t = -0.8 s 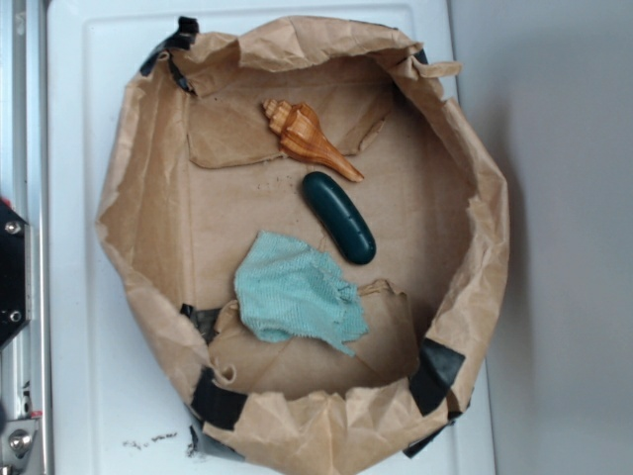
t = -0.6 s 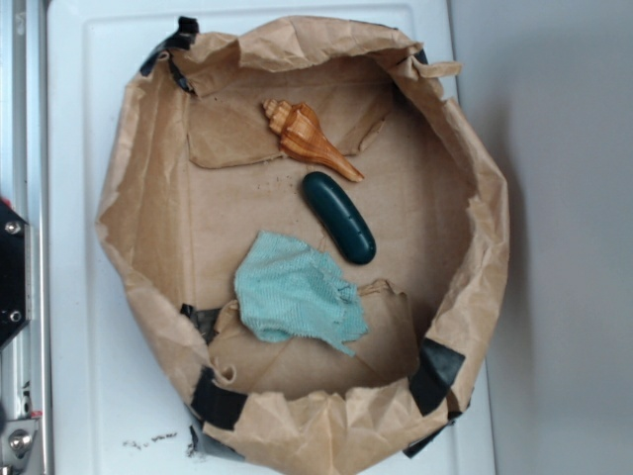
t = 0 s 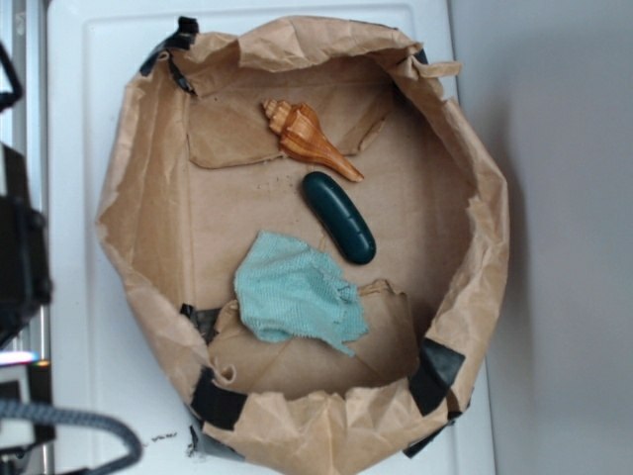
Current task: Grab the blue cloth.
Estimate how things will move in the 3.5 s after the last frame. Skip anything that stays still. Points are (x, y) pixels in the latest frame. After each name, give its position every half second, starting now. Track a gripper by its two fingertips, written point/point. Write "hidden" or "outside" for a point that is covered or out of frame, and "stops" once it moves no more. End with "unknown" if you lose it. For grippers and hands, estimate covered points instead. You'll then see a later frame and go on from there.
light blue cloth: (298, 291) (298, 291) hidden hidden (298, 291) (298, 295) (300, 305) (301, 302)
black robot gripper: outside (163, 396)/(173, 233) (252, 366)/(262, 213) (303, 320)/(312, 191) (293, 299)/(300, 200) (269, 326)/(277, 236) (288, 337)/(293, 274) (294, 312)/(296, 290)

